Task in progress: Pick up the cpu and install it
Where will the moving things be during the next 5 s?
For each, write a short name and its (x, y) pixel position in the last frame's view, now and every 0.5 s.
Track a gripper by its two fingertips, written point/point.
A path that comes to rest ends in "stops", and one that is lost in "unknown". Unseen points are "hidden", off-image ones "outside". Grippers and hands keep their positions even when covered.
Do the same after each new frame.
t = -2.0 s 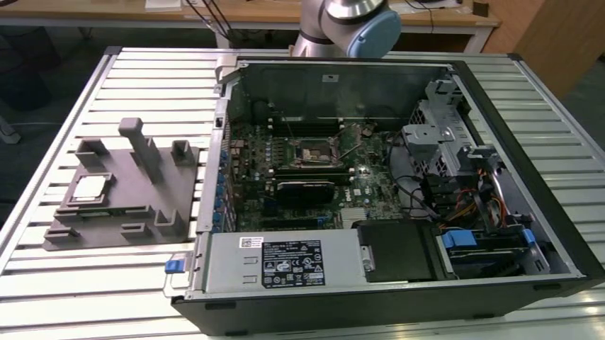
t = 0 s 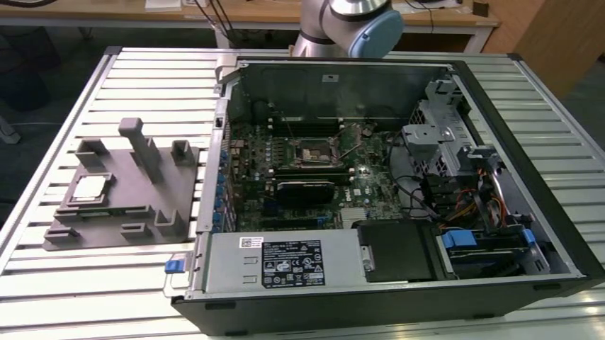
gripper: outside outside (5, 105)/(5, 105) (10, 105)/(9, 105) (14, 105)/(14, 105) (21, 105)/(16, 105) (30, 105)/(10, 105) (32, 105)/outside stops

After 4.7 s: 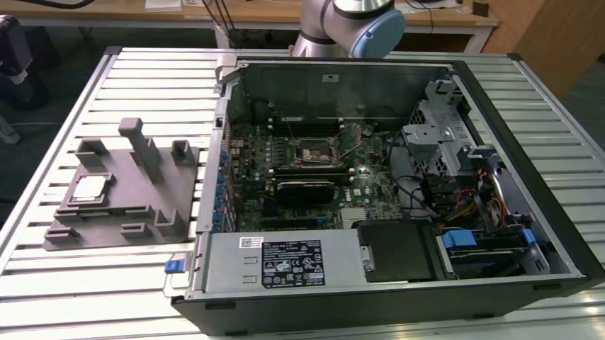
gripper: (35, 105)/(1, 105) (37, 107)/(3, 108) (37, 108)/(3, 108) (38, 108)/(3, 109) (38, 108)/(4, 109) (40, 110)/(6, 111) (45, 111)/(1, 112) (48, 111)/outside (51, 112)/outside stops

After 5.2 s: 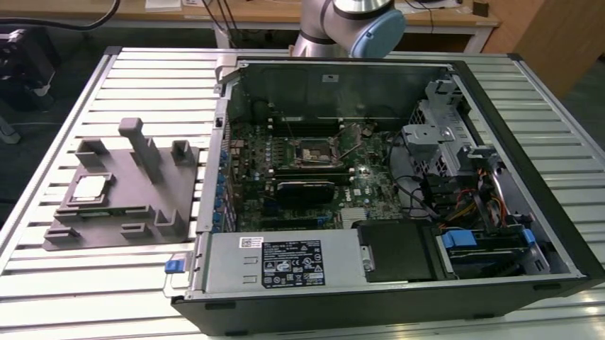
gripper: (54, 116)/outside (55, 119)/(2, 122) (57, 121)/(4, 124) (59, 124)/(6, 126) (60, 125)/(7, 127) (60, 126)/(8, 128) stops

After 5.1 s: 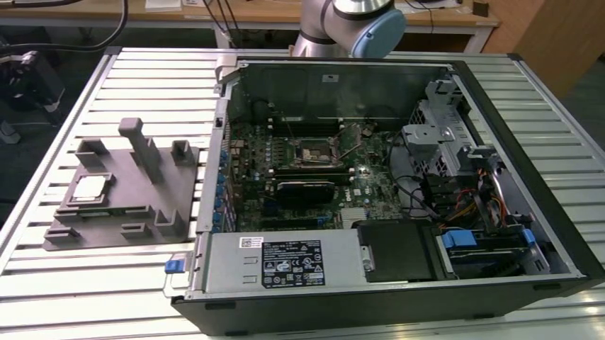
gripper: (62, 129)/(11, 131) (63, 130)/(12, 132) (63, 130)/(12, 132) (64, 131)/(13, 133) (65, 132)/(14, 134) (66, 134)/(15, 135) (67, 137)/(16, 139) (70, 137)/(19, 139) (72, 139)/(22, 141) (73, 142)/(23, 144) (75, 145)/(25, 147)

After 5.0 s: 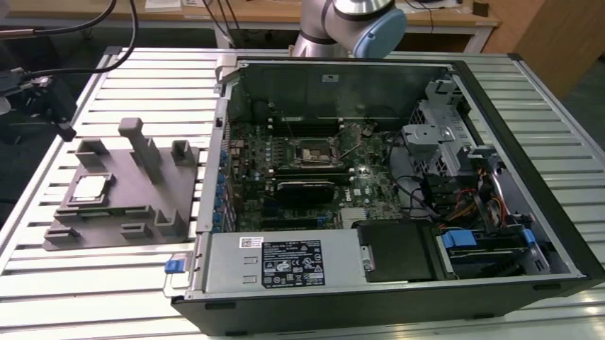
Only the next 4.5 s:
gripper: (75, 145)/(25, 147) (80, 146)/(30, 149) (82, 149)/(33, 152) (85, 154)/(36, 157) (87, 159)/(39, 162) (90, 162)/(43, 165) (92, 164)/(45, 167) (93, 167)/(47, 169) (95, 169)/(49, 171) (97, 171)/(51, 173)

